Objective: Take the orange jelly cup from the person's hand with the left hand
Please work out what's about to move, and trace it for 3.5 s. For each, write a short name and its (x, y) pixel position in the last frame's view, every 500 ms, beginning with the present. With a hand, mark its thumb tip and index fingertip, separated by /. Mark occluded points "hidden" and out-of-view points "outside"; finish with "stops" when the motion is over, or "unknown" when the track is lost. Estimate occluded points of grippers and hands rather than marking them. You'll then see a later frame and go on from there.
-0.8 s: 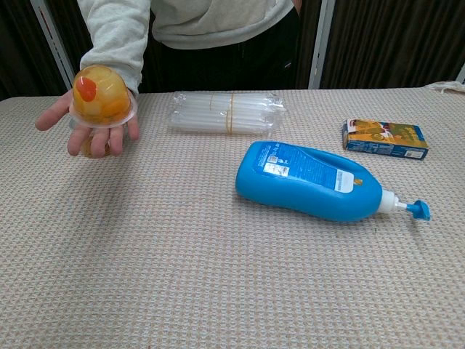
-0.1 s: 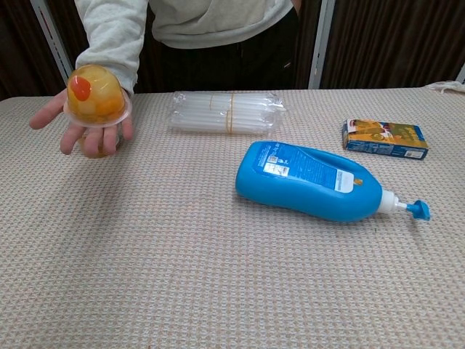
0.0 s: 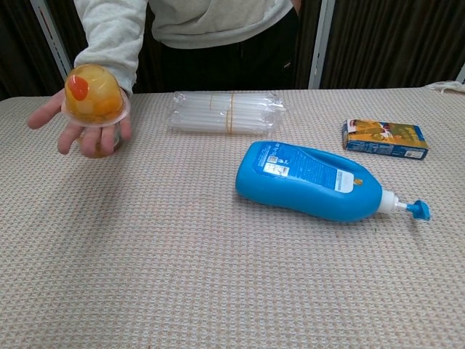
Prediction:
orange jelly cup: (95, 95) (94, 95) (89, 96) (86, 95) (99, 85) (33, 56) (29, 158) (25, 240)
left robot hand: outside outside (16, 97)/(54, 37) (78, 119)/(112, 86) (102, 103)/(122, 72) (33, 79)/(49, 42) (19, 177)/(55, 120) (7, 256)/(60, 182)
person's hand: (31, 124)/(62, 151) (30, 124)/(61, 151) (25, 127)/(55, 154) (20, 127)/(51, 156) (23, 132)/(57, 159) (33, 134)/(67, 160) (36, 131)/(70, 155) (39, 128)/(73, 151)

